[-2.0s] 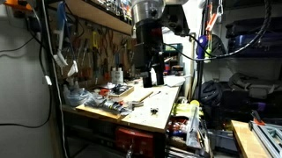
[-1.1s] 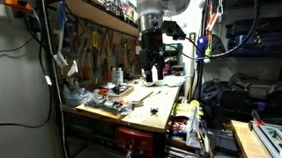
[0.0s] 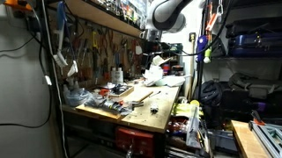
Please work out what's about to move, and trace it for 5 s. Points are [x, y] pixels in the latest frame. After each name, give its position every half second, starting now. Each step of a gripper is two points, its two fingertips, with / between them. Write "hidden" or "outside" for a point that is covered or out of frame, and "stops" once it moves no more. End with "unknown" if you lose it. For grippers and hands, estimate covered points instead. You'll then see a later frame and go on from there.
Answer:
gripper: [147, 70]/[143, 73] [147, 70]/[143, 74] [139, 75]/[139, 81] [132, 74]/[134, 78] [132, 74]/[133, 79] [133, 75]/[135, 80] [130, 78]/[135, 83] [127, 79]/[133, 84] [125, 80]/[131, 85] [123, 79]/[129, 85] [123, 78]/[127, 85]

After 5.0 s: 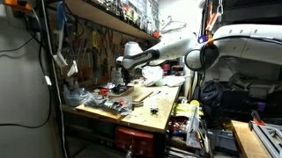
small dark part: [125, 84] [125, 84] [125, 84] [125, 84] [125, 84] [125, 84] [125, 84] [124, 83] [124, 80] [122, 79] [118, 81]
gripper: [123, 78]/[127, 85] [123, 80]/[126, 85] [126, 81]/[126, 86] [128, 81]/[126, 84] [127, 81]/[124, 83] [127, 83]/[124, 84] [127, 83]/[125, 84] [126, 84]/[126, 84] [128, 81]/[127, 81] [123, 78]/[123, 79] [119, 81]/[118, 81]

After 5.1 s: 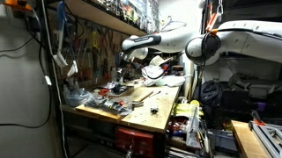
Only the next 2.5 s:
gripper: [119, 82]/[118, 82] [119, 82]/[118, 83] [126, 78]/[124, 80] [139, 76]/[136, 77] [143, 73]/[138, 73] [153, 73]/[146, 73]

